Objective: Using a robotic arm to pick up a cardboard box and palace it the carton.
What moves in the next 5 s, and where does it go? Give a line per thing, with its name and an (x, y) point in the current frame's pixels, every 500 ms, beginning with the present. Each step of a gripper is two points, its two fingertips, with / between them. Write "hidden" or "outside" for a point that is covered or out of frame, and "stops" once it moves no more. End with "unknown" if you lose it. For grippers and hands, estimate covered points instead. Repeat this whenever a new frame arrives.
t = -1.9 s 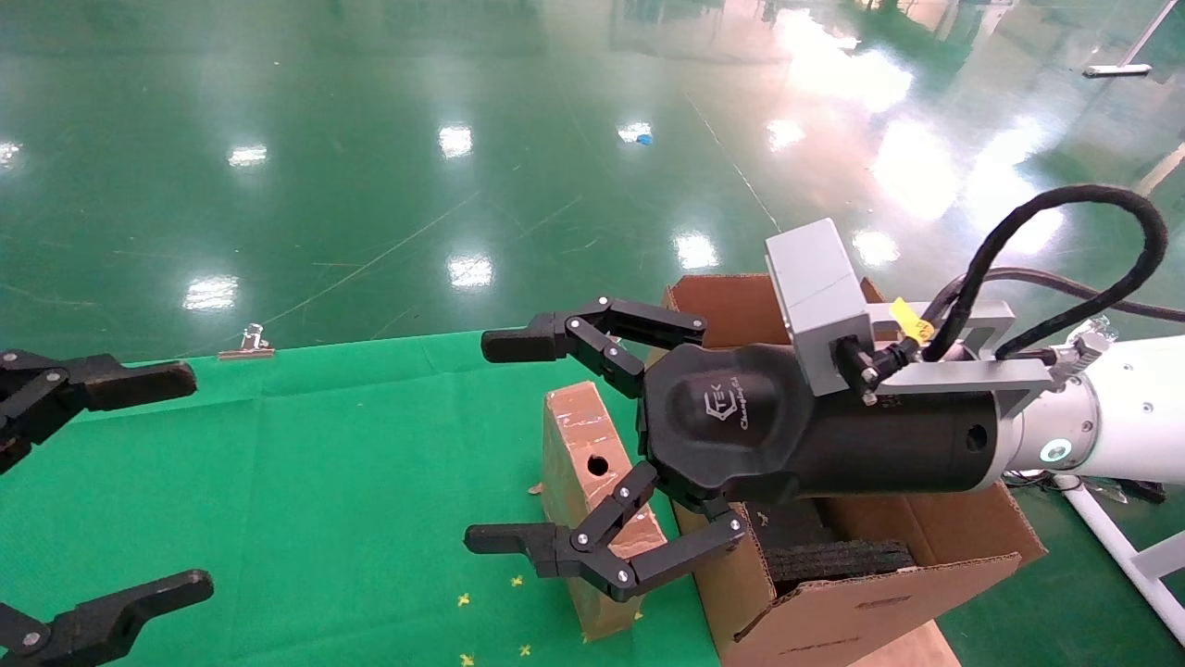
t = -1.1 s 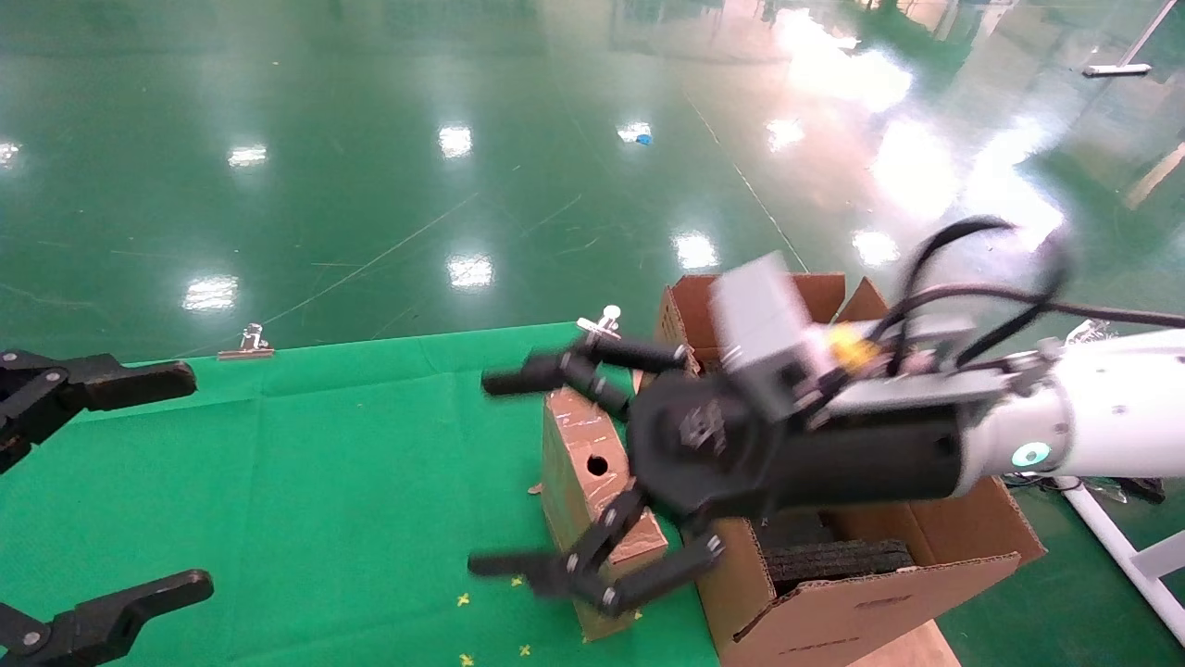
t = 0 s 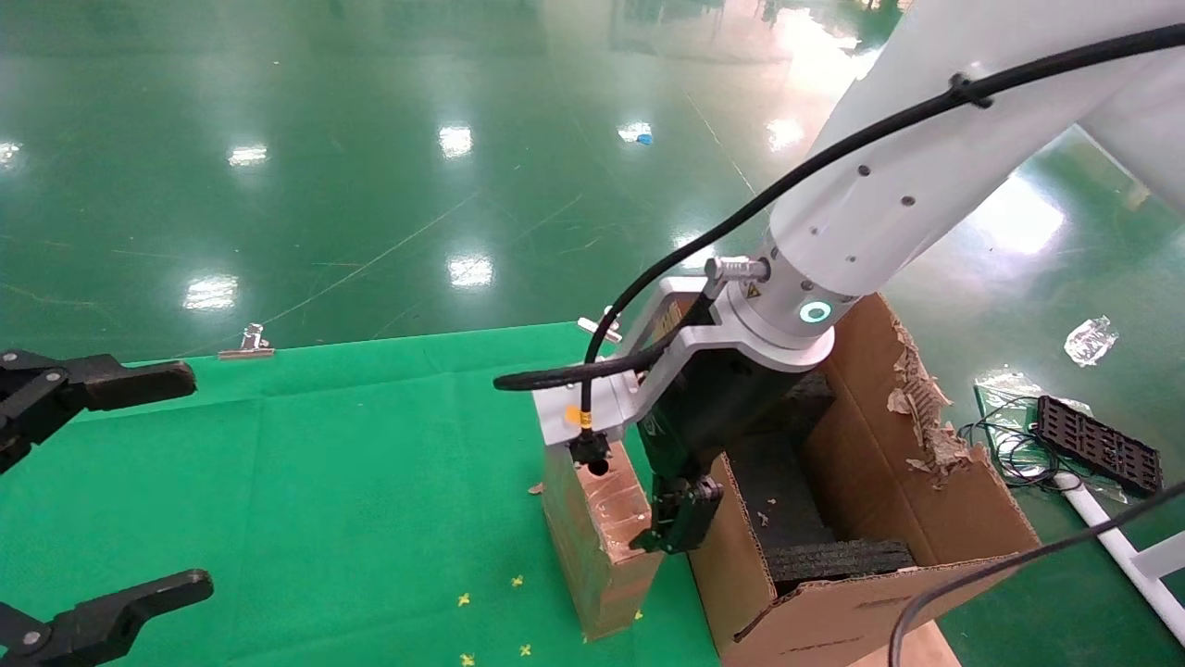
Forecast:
small taped cardboard box: (598, 511) (598, 511) (598, 511) (598, 511) (602, 510) (615, 506) (709, 436) (804, 367) (882, 327) (892, 406) (889, 447)
robot's left gripper: outside/(42, 469) outside/(42, 469) outside/(42, 469) outside/(42, 469) outside/(45, 470) (73, 646)/(65, 483) (98, 592)/(93, 514) (103, 560)/(102, 540) (103, 555)/(103, 544) (102, 573)/(99, 528) (87, 621)/(79, 495)
robot's right gripper: (614, 549)/(586, 458) (634, 541)/(616, 452) (600, 488)/(637, 426) (567, 504)/(618, 457) (586, 529)/(635, 483) (605, 526)/(643, 490) (615, 404)/(632, 392) (776, 211)/(790, 207) (883, 337)/(898, 336) (906, 423)/(921, 422) (903, 457)/(917, 456)

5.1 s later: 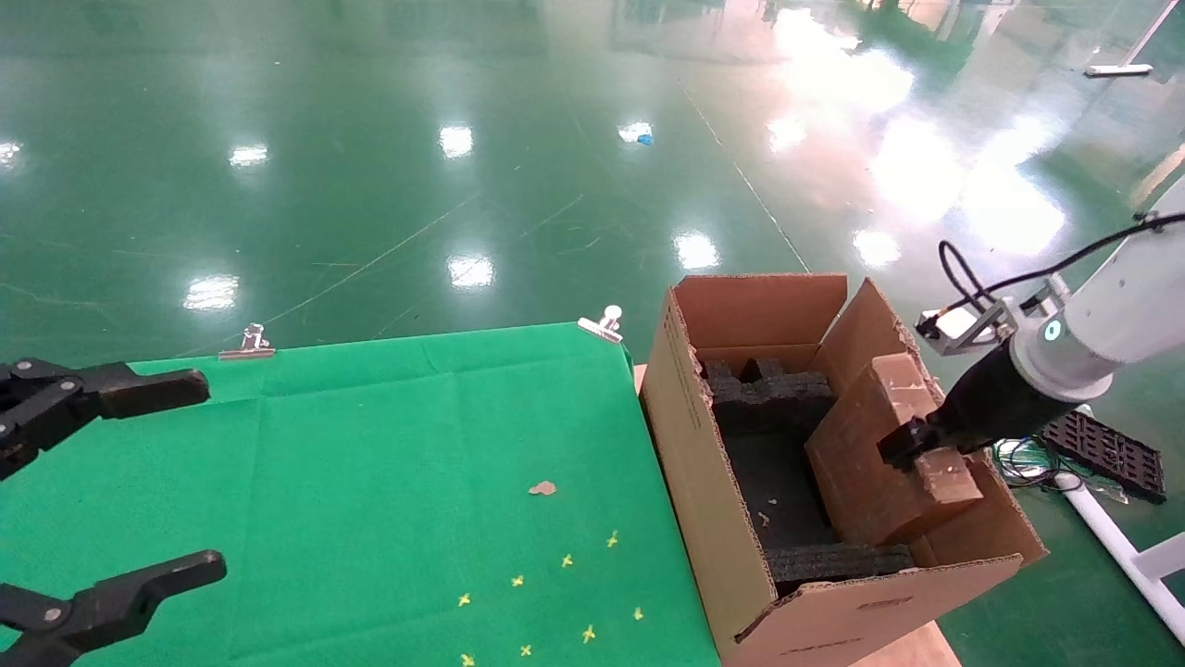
small taped cardboard box: (887, 450) (873, 460) (871, 463) (849, 475) (833, 484) stops
robot's left gripper: (80, 633)/(73, 489) outside/(47, 471) stops
robot's right gripper: (898, 462)/(912, 460) (880, 478)/(891, 476) (883, 484)/(897, 482) (875, 472)/(907, 466) (854, 364)/(905, 351) (822, 275)/(877, 253) (674, 335)/(716, 305) (566, 386)/(598, 340) (503, 437)/(525, 357) (493, 532)/(499, 387) (495, 550)/(499, 394)

